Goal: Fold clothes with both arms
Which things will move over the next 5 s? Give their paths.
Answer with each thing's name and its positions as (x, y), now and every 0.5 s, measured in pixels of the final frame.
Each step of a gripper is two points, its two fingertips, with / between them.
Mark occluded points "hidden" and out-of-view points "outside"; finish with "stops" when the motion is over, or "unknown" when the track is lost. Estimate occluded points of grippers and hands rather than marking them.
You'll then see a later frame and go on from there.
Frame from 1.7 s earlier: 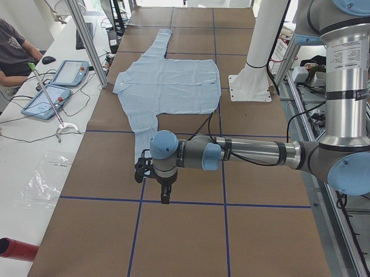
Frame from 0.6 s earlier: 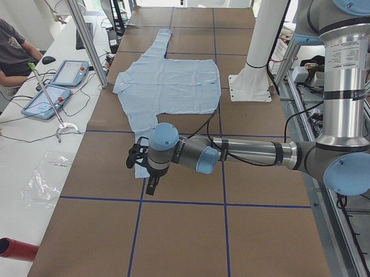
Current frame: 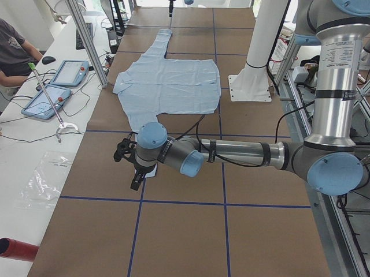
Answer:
robot's left gripper: (137, 186)/(147, 168) (132, 182)/(143, 165) (132, 181)/(142, 163) (131, 180)/(142, 163) (130, 179)/(141, 162) (130, 178)/(141, 161) (129, 177)/(140, 160) (129, 178)/(140, 160) (130, 179)/(141, 162) (131, 182)/(142, 164) (131, 183)/(142, 165)
robot's right gripper: (171, 16)/(171, 12) (170, 27)/(170, 22) (169, 30)/(169, 25) (168, 31)/(168, 26) (169, 32)/(169, 28) (169, 32)/(169, 30) (165, 29)/(165, 29) (157, 25)/(157, 25) (147, 29)/(147, 29) (143, 45)/(143, 44) (146, 69)/(146, 69)

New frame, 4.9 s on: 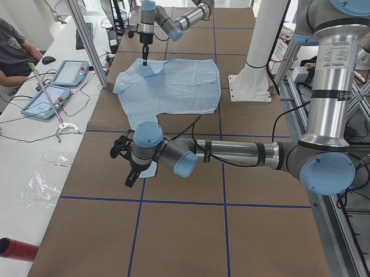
robot's left gripper: (131, 183)/(142, 165) (131, 182)/(141, 164) (131, 179)/(140, 161) (139, 167)/(144, 151) (145, 174)/(146, 159) (144, 176)/(144, 164) (145, 175)/(146, 165) (146, 177)/(146, 167) (146, 179)/(147, 169) stops
robot's right gripper: (145, 67)/(145, 67) (152, 87)/(152, 86) (152, 90)/(152, 84) (152, 74)/(154, 67) (158, 48)/(158, 40) (161, 33)/(160, 27) (162, 30)/(161, 24) stops

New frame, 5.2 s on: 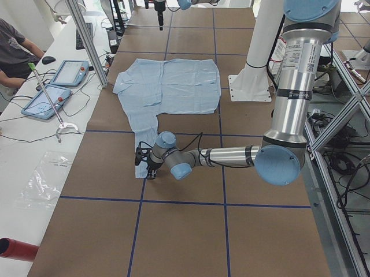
light blue long-sleeved shirt: (164, 98) (164, 98) (165, 96) (165, 93) (166, 90) (167, 88) stops
robot's left gripper: (148, 178)/(149, 170) (148, 173)/(148, 170) (147, 163)/(147, 162) (143, 131)/(143, 131) (144, 89)/(144, 88) (141, 52)/(141, 52) (144, 56)/(144, 55) (162, 59)/(162, 59) (174, 58)/(171, 53) (174, 64)/(171, 52) (179, 77)/(177, 65)
robot's right gripper: (162, 30)/(161, 24) (162, 30)/(161, 24) (162, 30)/(161, 24) (163, 28)/(162, 22) (167, 22)/(165, 16) (172, 20)/(170, 15) (172, 20)/(170, 15) (173, 20)/(171, 15) (174, 20)/(171, 15) (173, 20)/(172, 16) (174, 30)/(174, 26)

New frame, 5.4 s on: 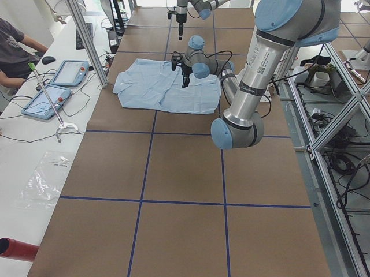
robot's left gripper: (183, 87)/(183, 75) (185, 93)/(186, 81) (186, 92)/(186, 80) (186, 92)/(186, 80) (186, 92)/(186, 81) (186, 93)/(186, 82) (187, 97)/(187, 87) (200, 109)/(200, 100) (205, 113)/(204, 106) (208, 114)/(208, 108) (210, 114)/(209, 109)
robot's right gripper: (181, 40)/(181, 35) (198, 52)/(198, 47) (206, 59)/(206, 53) (210, 62)/(209, 57) (211, 62)/(211, 59) (211, 61)/(211, 61) stops

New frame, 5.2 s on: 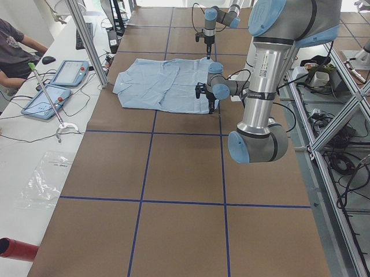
light blue long-sleeved shirt: (168, 86) (168, 86) (168, 86) (167, 85) (165, 84) (163, 84) (162, 84) (160, 84) (155, 84) (151, 84) (148, 84)
robot's left gripper: (210, 114)/(210, 109) (211, 114)/(211, 110) (212, 112)/(212, 111) (211, 106)/(211, 106) (206, 98)/(206, 98) (204, 98)/(204, 98) (204, 99)/(204, 99) (203, 98)/(203, 98) (191, 91)/(191, 91) (176, 91)/(176, 91) (159, 91)/(159, 91)
robot's right gripper: (209, 59)/(209, 59) (208, 59)/(208, 59) (208, 58)/(208, 58) (206, 57)/(206, 57) (201, 52)/(201, 52) (197, 49)/(197, 49) (196, 47)/(196, 47) (194, 46)/(194, 46) (183, 45)/(183, 45) (169, 38)/(169, 38) (157, 38)/(158, 38)

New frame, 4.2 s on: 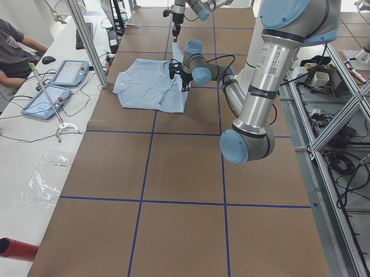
light blue long-sleeved shirt: (153, 84) (150, 84) (147, 84) (145, 83) stops
robot's left gripper: (184, 91)/(184, 91) (169, 91)/(169, 91) (150, 92)/(150, 92) (137, 94)/(137, 94) (132, 97)/(132, 97) (130, 100)/(130, 100) (131, 102)/(131, 98) (132, 103)/(131, 92) stops
robot's right gripper: (176, 42)/(176, 42) (163, 38)/(163, 38) (154, 40)/(154, 40) (148, 42)/(148, 42) (143, 46)/(143, 46) (141, 49)/(141, 49) (142, 55)/(144, 53) (146, 55)/(150, 50) (161, 57)/(164, 52) (167, 61)/(169, 56) (169, 60)/(170, 59)

